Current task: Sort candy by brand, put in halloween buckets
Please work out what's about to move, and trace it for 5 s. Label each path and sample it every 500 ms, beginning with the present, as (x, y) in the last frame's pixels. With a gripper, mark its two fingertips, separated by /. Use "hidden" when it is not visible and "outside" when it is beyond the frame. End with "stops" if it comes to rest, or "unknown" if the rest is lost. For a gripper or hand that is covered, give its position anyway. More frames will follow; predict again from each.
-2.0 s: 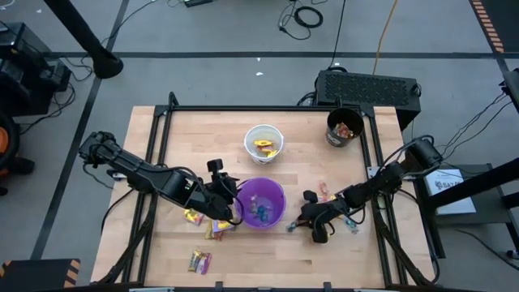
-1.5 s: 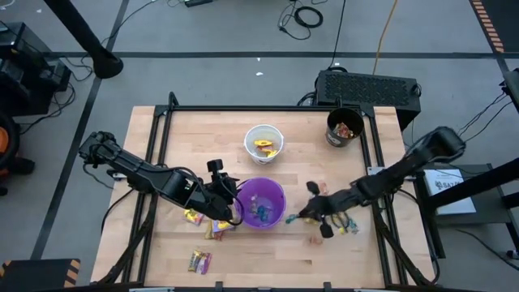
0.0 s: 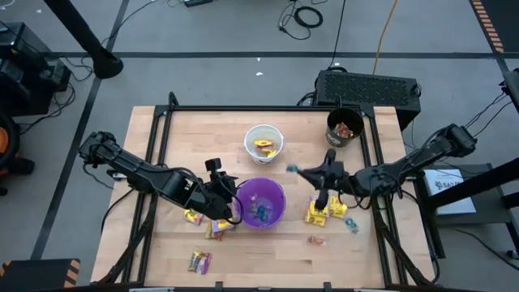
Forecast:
blue wrapped candy: (293, 169) (281, 180) (269, 193) (261, 202) stops
yellow candy packet: (194, 214) hidden hidden hidden (195, 213) (196, 210) (197, 207) (204, 192) (206, 164) (216, 160) (245, 152)
robot's left gripper: (237, 177)/(239, 186) (223, 173)/(225, 181) (213, 190)/(215, 198) (204, 212)/(208, 223) (186, 218)/(189, 231) (187, 213)/(187, 222) (189, 212)/(189, 212) (199, 196)/(200, 196) (194, 168)/(194, 168) (212, 173)/(212, 173) (245, 135)/(245, 135)
robot's right gripper: (297, 172)/(297, 172) (274, 188)/(274, 188) (271, 189)/(273, 181) (272, 193)/(274, 183) (273, 195)/(274, 185) (274, 195)/(276, 186) (274, 195)/(276, 186) (274, 195)/(276, 186) (274, 195)/(275, 185) (282, 174)/(285, 165) (295, 170)/(298, 160)

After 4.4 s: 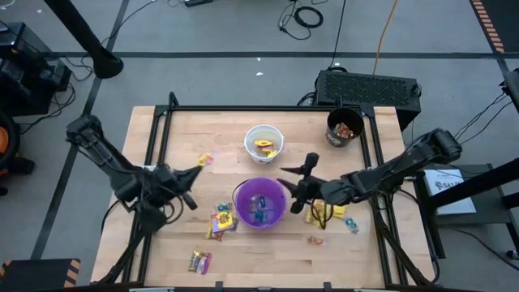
yellow candy packet: (208, 159) (241, 155) (263, 141) (266, 145) stops
blue wrapped candy: (351, 225) (351, 225) (351, 225) (351, 225) (351, 225) hidden hidden hidden (318, 218) (320, 174) (292, 184)
robot's left gripper: (202, 167)/(202, 167) (240, 142)/(240, 142) (255, 137)/(256, 139) (253, 146)/(254, 154) (242, 168)/(242, 177) (239, 180)/(239, 189) stops
robot's right gripper: (278, 178)/(281, 169) (294, 170)/(297, 160) (295, 170)/(298, 161) (300, 177)/(303, 168) (317, 207)/(319, 199) (339, 223)/(341, 216) (351, 228)/(355, 221) (351, 230)/(353, 226) (334, 238)/(334, 237) (320, 174)/(321, 173) (291, 184)/(292, 183)

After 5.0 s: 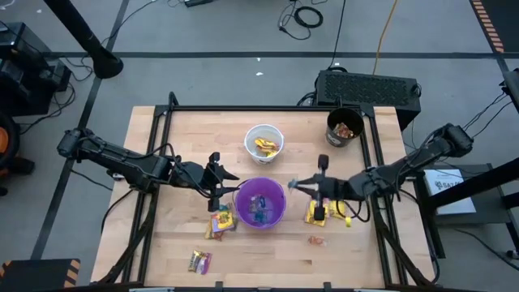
blue wrapped candy: (292, 184) (293, 186) (285, 183) (271, 194) (265, 201) stops
purple and gold candy packet: (200, 262) (200, 262) (200, 262) (200, 262) (200, 262) (200, 262) (200, 262) (203, 260) (202, 255) (204, 251) (210, 194)
robot's left gripper: (239, 179)/(239, 188) (239, 179)/(239, 188) (239, 179)/(239, 188) (239, 179)/(239, 188) (225, 183)/(226, 192) (194, 238)/(194, 246) (204, 255)/(204, 264) (207, 251)/(207, 260) (206, 248)/(206, 248) (207, 244)/(207, 244) (206, 182)/(206, 182)
robot's right gripper: (291, 184)/(292, 183) (292, 186)/(292, 185) (287, 181)/(287, 180) (269, 194)/(269, 189) (268, 198)/(269, 186) stops

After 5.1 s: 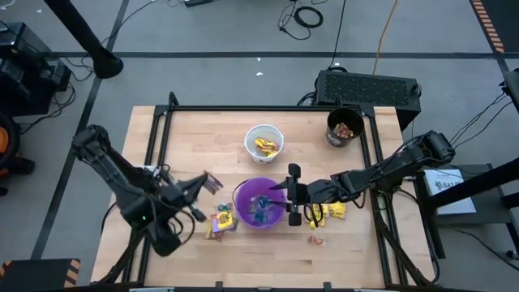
purple and gold candy packet: (211, 182) (228, 185) (246, 188) (261, 183) (274, 167) (287, 151) (305, 118) (337, 107) hidden (343, 130) (343, 130)
robot's left gripper: (208, 176)/(208, 176) (220, 191)/(220, 191) (244, 191)/(244, 191) (264, 181)/(264, 181) (257, 174)/(260, 180) (229, 168)/(239, 182) (230, 169)/(239, 182) (236, 170)/(244, 184) (236, 170)/(245, 184) (237, 171)/(244, 184) (257, 202)/(255, 218)
robot's right gripper: (269, 201)/(269, 189) (266, 200)/(267, 189) (266, 206)/(266, 191) (264, 195)/(267, 179) (266, 183)/(266, 182) (280, 171)/(280, 171) (316, 108)/(316, 108) (340, 116)/(340, 116) (341, 123)/(347, 120) (323, 174)/(328, 165) (339, 219)/(341, 208)

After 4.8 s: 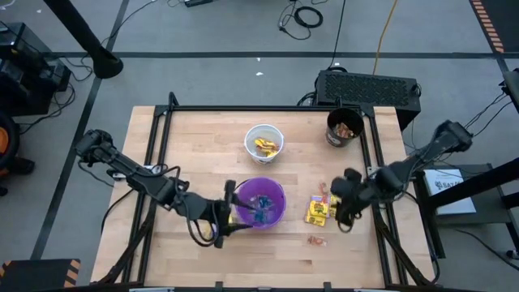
yellow candy packet: (337, 208) (337, 208) (337, 208) (335, 206) (333, 205) (332, 206) (327, 214) (322, 215) (319, 214) (316, 212) (305, 205)
yellow candy packet: (319, 206) (319, 206) (319, 206) (319, 206) (318, 206) (317, 205) (301, 210) (298, 212) stops
robot's right gripper: (331, 206)/(334, 196) (342, 223)/(344, 212) (343, 220)/(344, 214) (347, 214)/(347, 214) (341, 214)/(344, 205) (341, 213)/(341, 213) (333, 221)/(333, 221) (328, 215)/(330, 210) (320, 219)/(323, 210) (322, 215)/(322, 215) (305, 207)/(305, 207)

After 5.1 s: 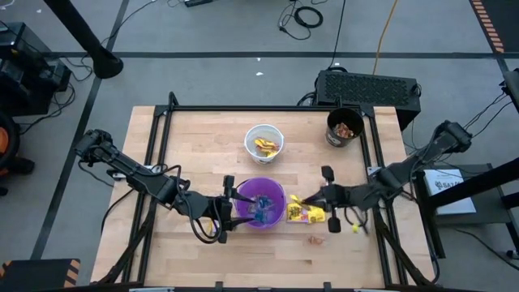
yellow candy packet: (299, 201) (288, 194) (286, 196) (282, 182) (269, 142) stops
robot's left gripper: (256, 202)/(254, 219) (256, 199)/(255, 215) (259, 191)/(259, 207) (261, 191)/(261, 206) (260, 192)/(260, 207) (259, 195)/(258, 210) (251, 196)/(250, 211) (245, 197)/(245, 212) (221, 219)/(222, 234) (214, 206)/(217, 219) (214, 199)/(214, 207)
robot's right gripper: (302, 202)/(302, 202) (291, 193)/(291, 193) (292, 199)/(292, 199) (290, 191)/(290, 191) (270, 135)/(270, 135) (267, 136)/(269, 131) (292, 184)/(293, 176) (313, 218)/(314, 211) (325, 227)/(326, 220) (325, 224)/(326, 217) (324, 224)/(325, 216)

